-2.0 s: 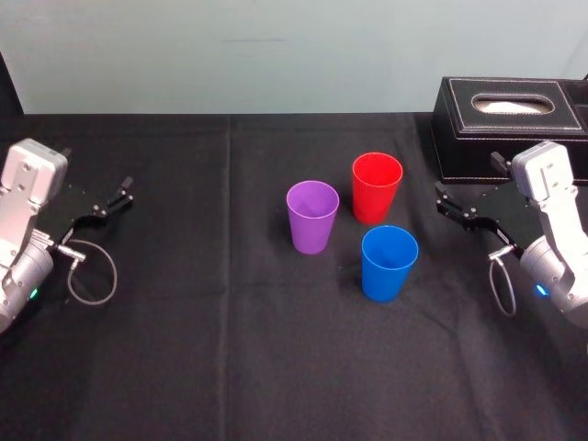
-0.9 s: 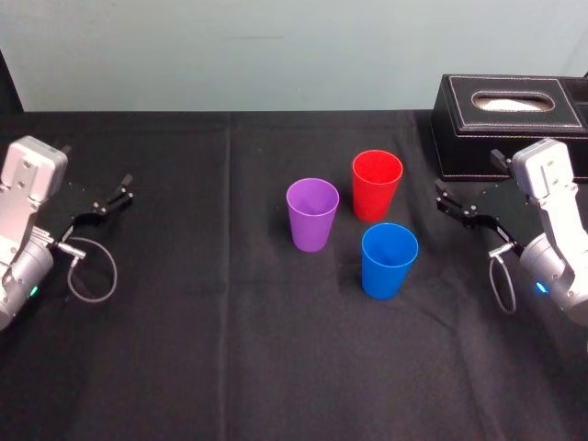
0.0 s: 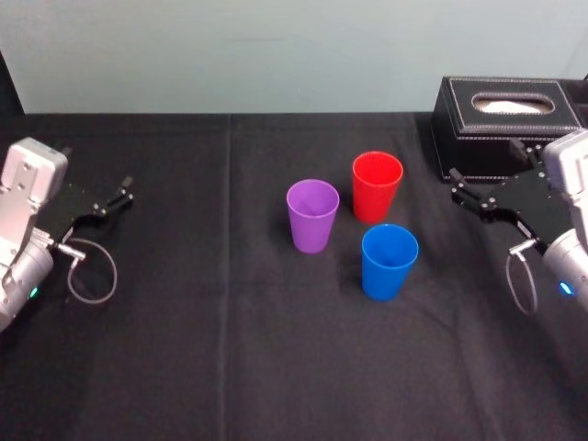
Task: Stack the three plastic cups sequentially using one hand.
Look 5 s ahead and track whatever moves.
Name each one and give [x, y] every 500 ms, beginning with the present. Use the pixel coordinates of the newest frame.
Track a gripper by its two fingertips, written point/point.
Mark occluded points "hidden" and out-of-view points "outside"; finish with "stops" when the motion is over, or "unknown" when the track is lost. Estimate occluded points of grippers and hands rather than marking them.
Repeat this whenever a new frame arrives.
blue plastic cup: [388, 262] [388, 262] [388, 262] [388, 262] [388, 262] [385, 260] [385, 260] [386, 260] [387, 261] [389, 248] [393, 209]
robot's right gripper: [454, 168]/[509, 140] [455, 250]/[507, 218] [414, 296]/[461, 259] [383, 278]/[431, 246] [359, 263]/[406, 233] [350, 253]/[397, 224] [352, 249]/[400, 222] [354, 252]/[401, 225] [354, 251]/[399, 225] [360, 242]/[397, 221] [359, 198]/[397, 175]

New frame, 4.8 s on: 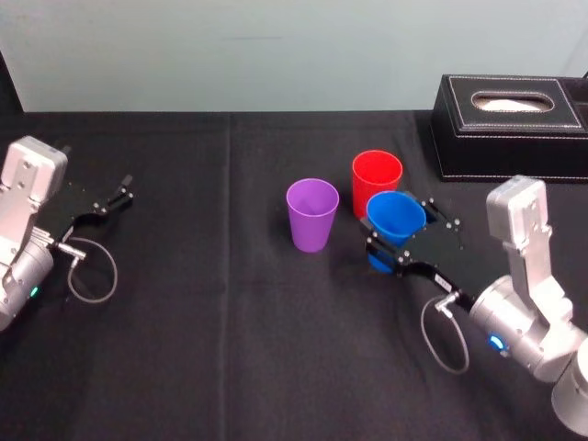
blue plastic cup: [393, 229] [392, 178] [392, 151] [390, 131] [386, 137] [381, 143] [379, 151] [378, 162] [377, 171] [377, 179] [377, 179]
robot's right gripper: [363, 217]/[400, 194] [360, 165]/[399, 142] [365, 121]/[404, 103] [360, 114]/[398, 97] [355, 117]/[391, 101] [353, 126]/[389, 110] [352, 138]/[386, 122] [352, 150]/[386, 133] [352, 153]/[386, 137] [348, 156]/[393, 135] [354, 153]/[402, 128]

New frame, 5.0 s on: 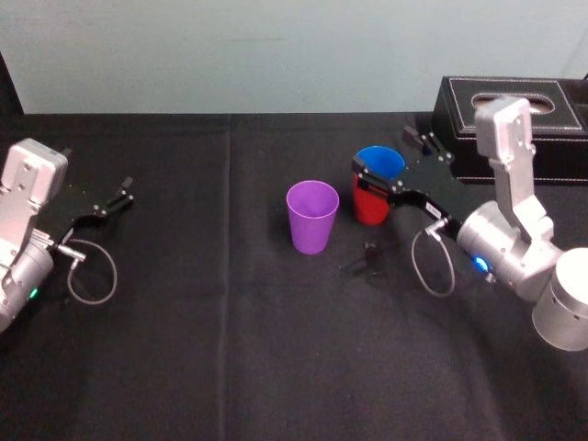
purple plastic cup: [312, 215] [312, 215] [312, 215] [312, 215] [312, 215] [312, 215] [312, 215] [313, 215] [313, 210] [314, 190] [342, 145]
robot's right gripper: [354, 153]/[402, 128] [351, 220]/[399, 189] [325, 250]/[371, 218] [304, 235]/[350, 205] [289, 216]/[333, 188] [280, 211]/[324, 184] [281, 206]/[326, 180] [281, 205]/[325, 181] [285, 202]/[319, 183] [284, 176]/[319, 154] [312, 124]/[348, 104]

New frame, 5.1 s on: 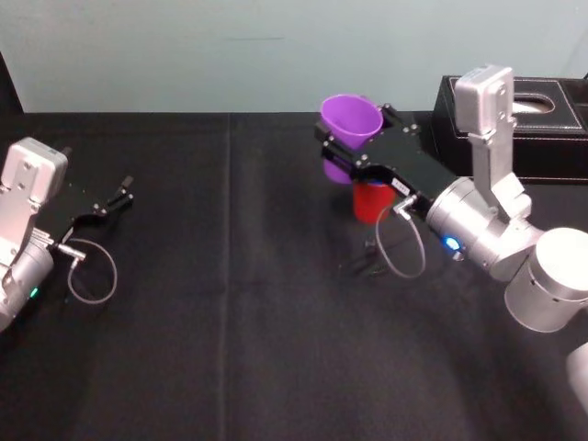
purple plastic cup: [349, 136] [382, 129] [392, 130] [386, 133] [383, 131] [382, 137] [380, 145] [379, 151] [379, 154] [378, 157] [378, 163]
robot's right gripper: [320, 119]/[357, 98] [354, 111]/[391, 93] [365, 113]/[401, 97] [358, 117]/[394, 100] [356, 114]/[392, 98] [356, 120]/[391, 104] [356, 128]/[391, 113] [354, 137]/[388, 122] [352, 143]/[385, 127] [352, 143]/[386, 127] [347, 146]/[392, 125]

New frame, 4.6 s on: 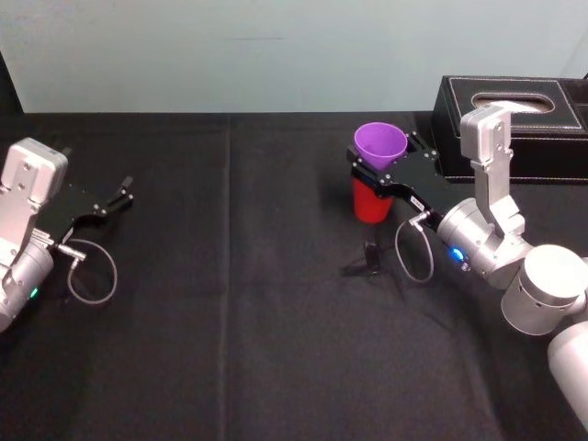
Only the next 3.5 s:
purple plastic cup: [378, 158] [378, 164] [379, 171] stops
robot's right gripper: [351, 144]/[388, 126] [348, 146]/[393, 124] [359, 159]/[407, 134] [375, 212]/[423, 186] [371, 233]/[417, 207] stops

